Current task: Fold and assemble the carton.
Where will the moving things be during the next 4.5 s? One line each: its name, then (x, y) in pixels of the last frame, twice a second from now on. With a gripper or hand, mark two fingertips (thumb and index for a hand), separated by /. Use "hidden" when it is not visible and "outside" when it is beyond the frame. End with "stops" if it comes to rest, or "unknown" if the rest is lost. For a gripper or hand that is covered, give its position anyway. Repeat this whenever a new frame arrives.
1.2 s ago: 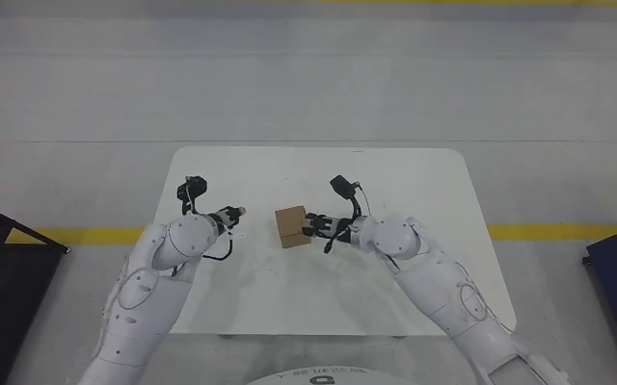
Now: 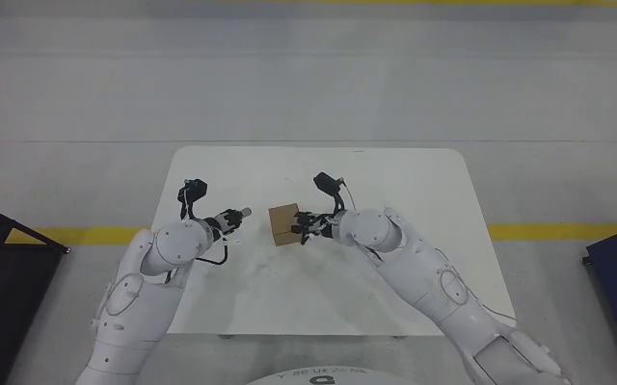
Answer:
robot's left gripper: (229, 221)/(253, 208) (231, 220)/(256, 208) (237, 223)/(261, 212) (259, 221)/(259, 220) (261, 221)/(262, 221) (232, 206)/(243, 201) (176, 195)/(211, 162) stops
robot's right gripper: (291, 220)/(291, 220) (295, 223)/(296, 223) (310, 213)/(310, 213) (294, 226)/(294, 226) (299, 219)/(300, 219) (312, 201)/(312, 201) (332, 162)/(342, 179) (333, 158)/(349, 186) stops

